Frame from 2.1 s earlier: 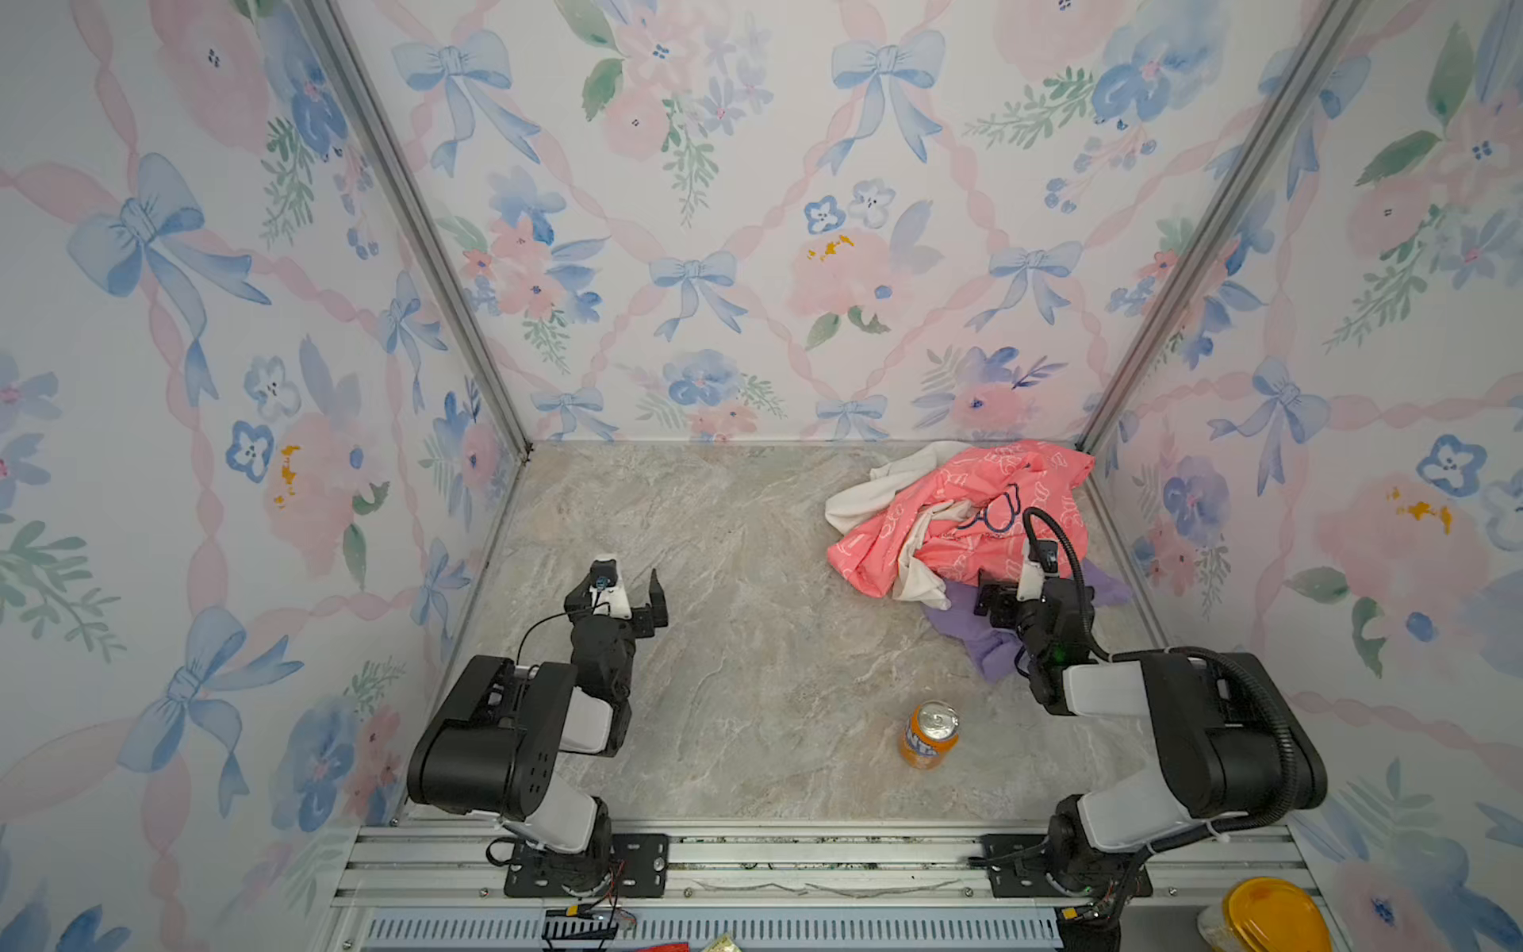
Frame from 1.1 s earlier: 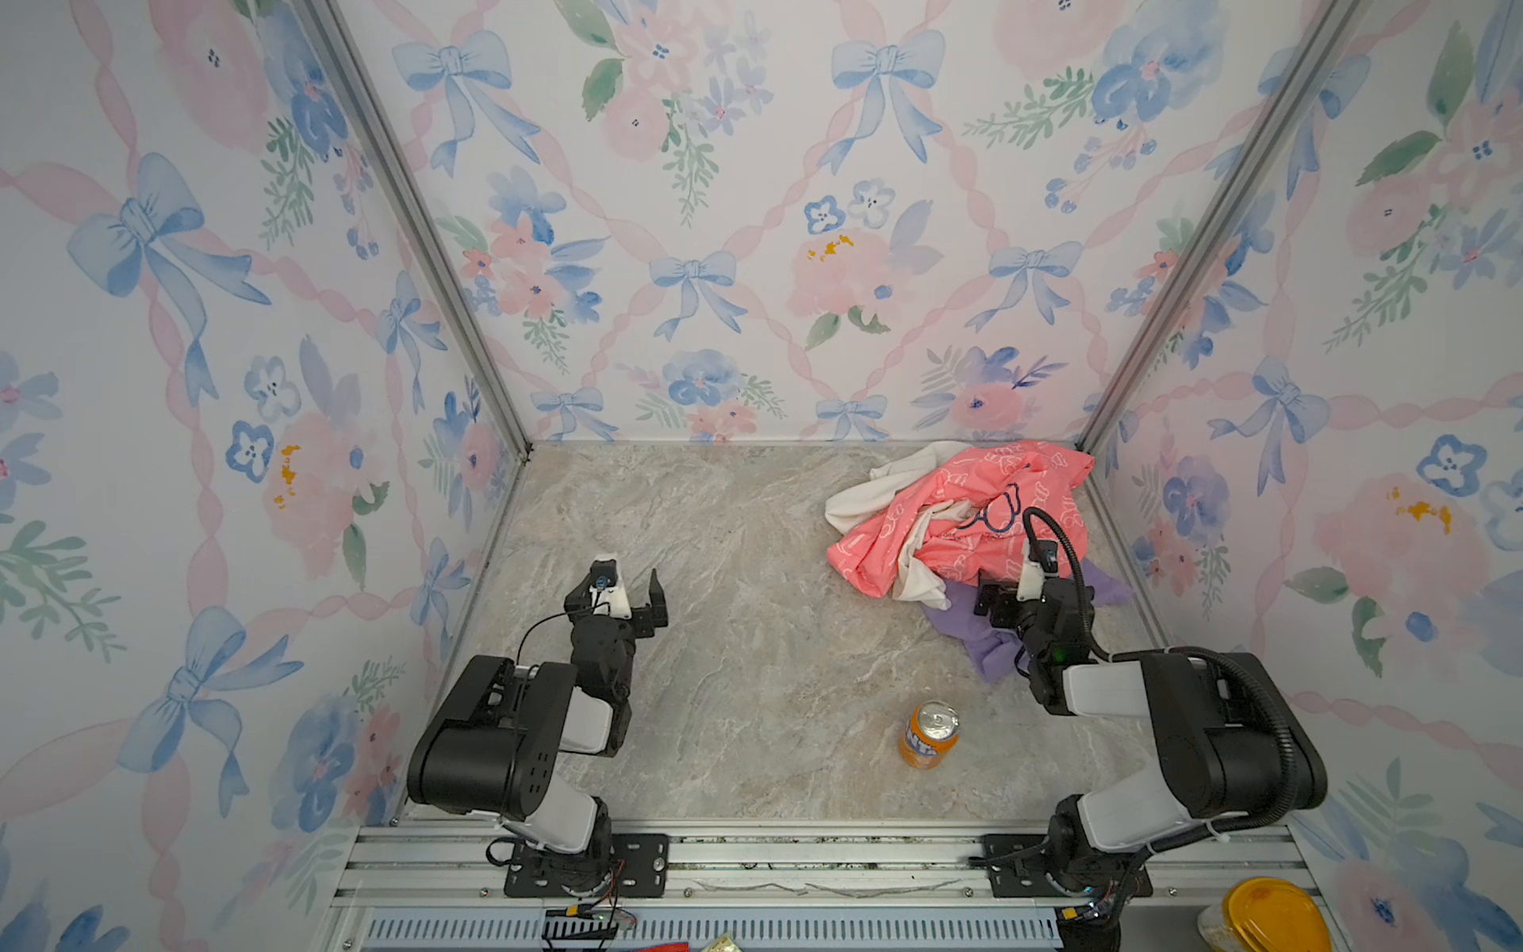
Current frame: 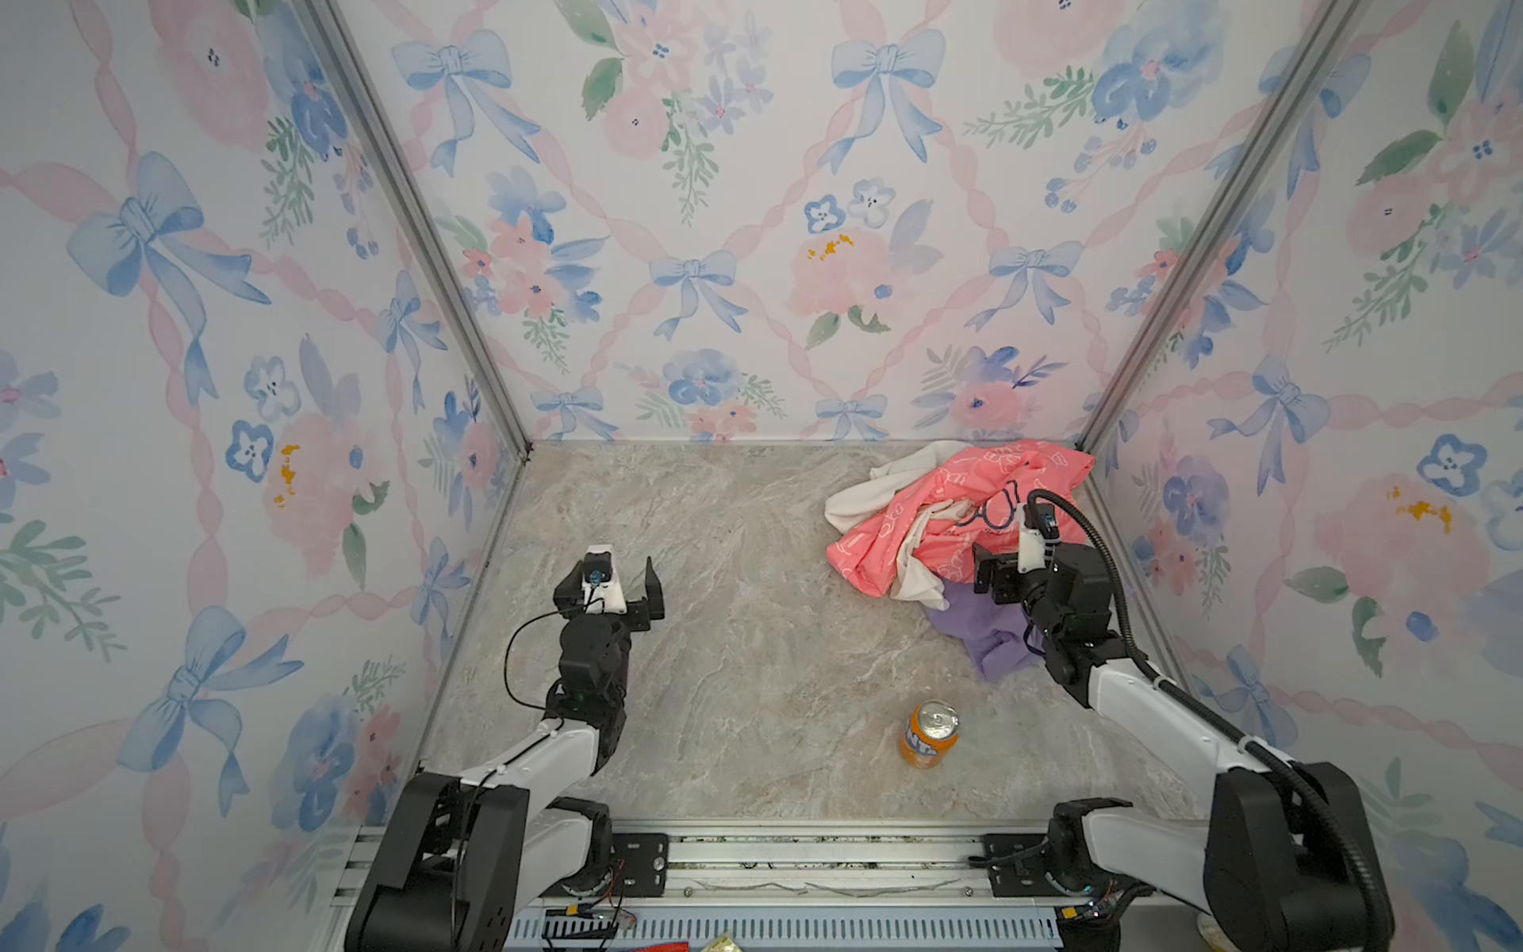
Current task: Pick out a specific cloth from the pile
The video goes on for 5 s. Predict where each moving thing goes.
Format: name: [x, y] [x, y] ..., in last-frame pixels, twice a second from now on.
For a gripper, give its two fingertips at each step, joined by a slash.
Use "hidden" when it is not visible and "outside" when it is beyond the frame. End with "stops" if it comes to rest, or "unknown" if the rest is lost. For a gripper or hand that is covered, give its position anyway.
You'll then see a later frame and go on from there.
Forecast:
purple cloth: [1018, 609] [1018, 609] [1018, 609] [1018, 609] [1014, 607] [1015, 574] [1008, 548] [992, 505] [934, 484] [871, 489] [843, 486]
left gripper: [583, 559]/[650, 557] [608, 553]/[677, 559] [663, 541]/[732, 564] [689, 522]/[755, 555] [694, 517]/[761, 552] [722, 473]/[783, 517] [756, 435]/[809, 487] [813, 413]/[861, 473] [867, 401]/[905, 451] [872, 403]/[894, 421] [824, 389]/[834, 399]
right gripper: [976, 545]/[1040, 540] [1009, 558]/[1072, 550] [1031, 613]/[1082, 594] [1017, 628]/[1052, 615] [1005, 611]/[1018, 603] [1013, 534]/[1023, 527] [1033, 453]/[1040, 446] [1028, 379]/[1035, 369] [958, 358]/[964, 349] [899, 389]/[897, 368] [903, 428]/[882, 372]

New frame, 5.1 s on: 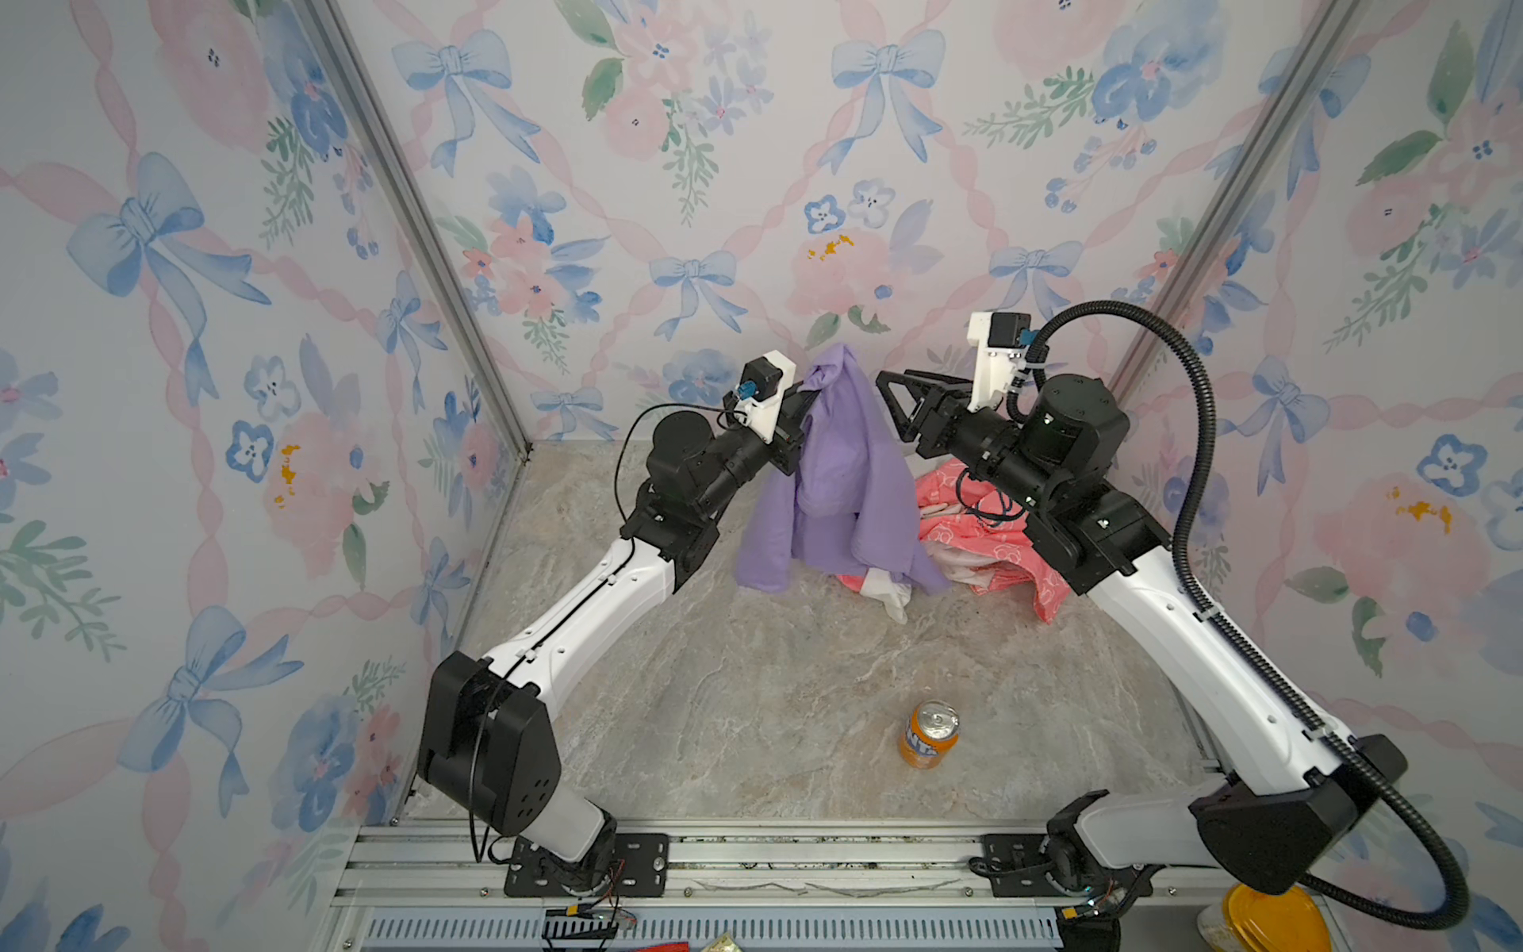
purple cloth: [835, 486] [746, 458] [654, 449] [620, 477] [617, 515] [628, 529] stops
left gripper: [811, 386]/[819, 393] [715, 359]/[723, 364] [625, 351]/[634, 355] [592, 400]/[601, 402] [593, 471]/[602, 474] [613, 522]/[624, 529] [608, 520]/[638, 537] [572, 505]/[628, 511] [553, 550]/[612, 552] [550, 570]/[609, 566] [555, 568]/[616, 564]
right gripper: [904, 438]/[878, 374] [891, 444]/[865, 382] [874, 455]/[848, 399] [861, 459]/[834, 407] [851, 459]/[822, 410] [847, 461]/[818, 414] [850, 474]/[822, 428] [905, 509]/[890, 463] [976, 552]/[996, 521] [990, 573]/[1043, 565] [982, 571]/[1040, 568]

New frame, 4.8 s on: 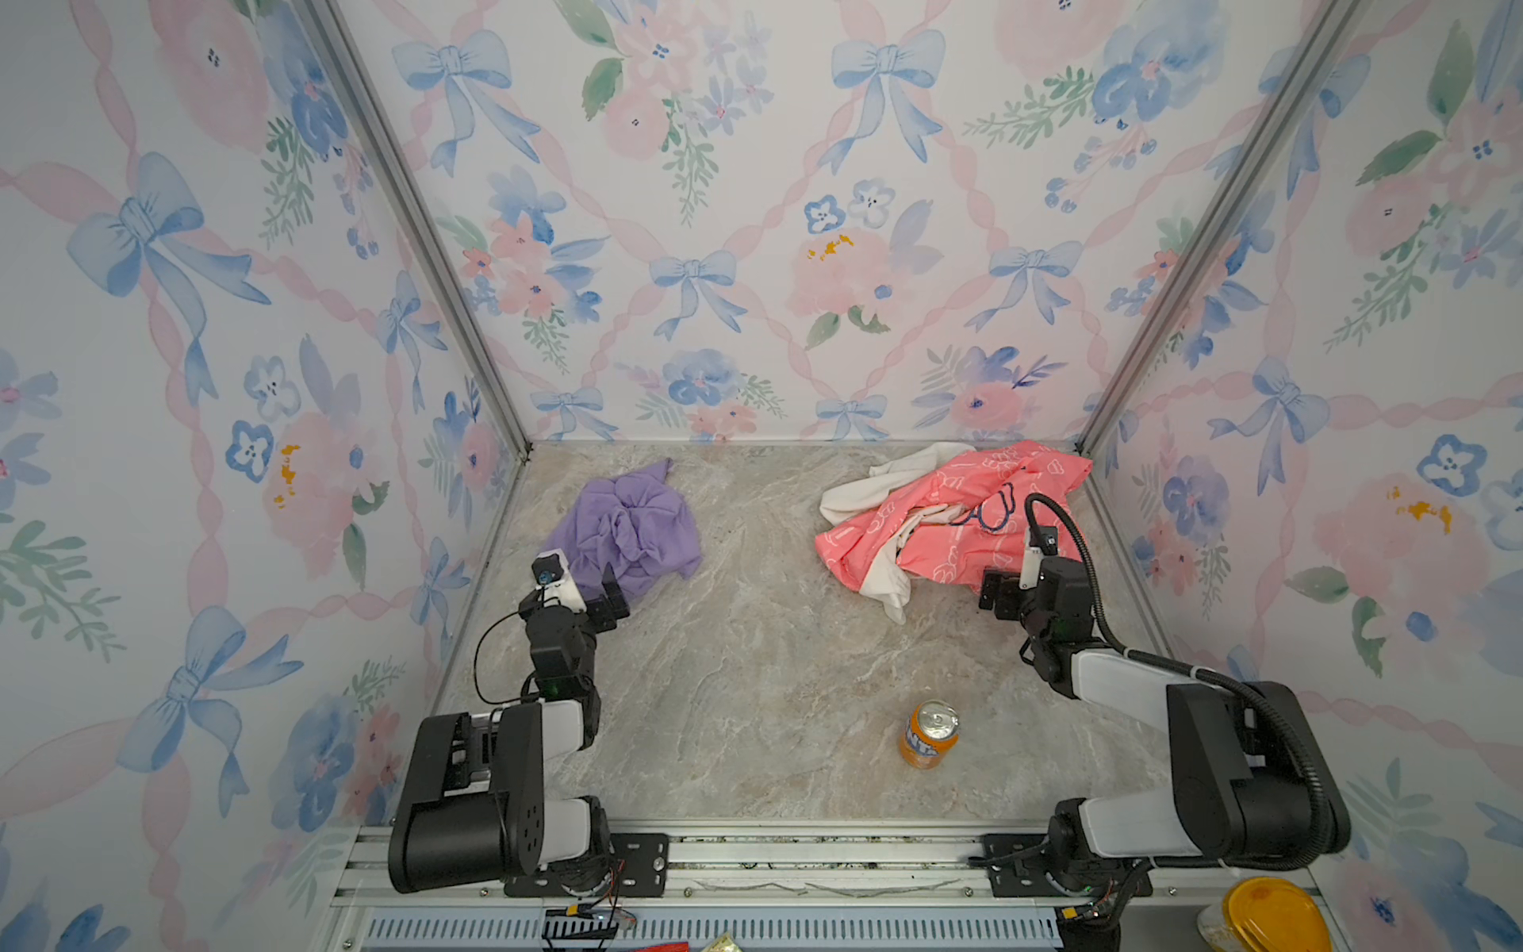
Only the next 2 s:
left gripper: [550, 571]/[609, 566] [562, 564]/[624, 562] [585, 557]/[647, 557] [593, 565]/[653, 565] [593, 574]/[654, 574]

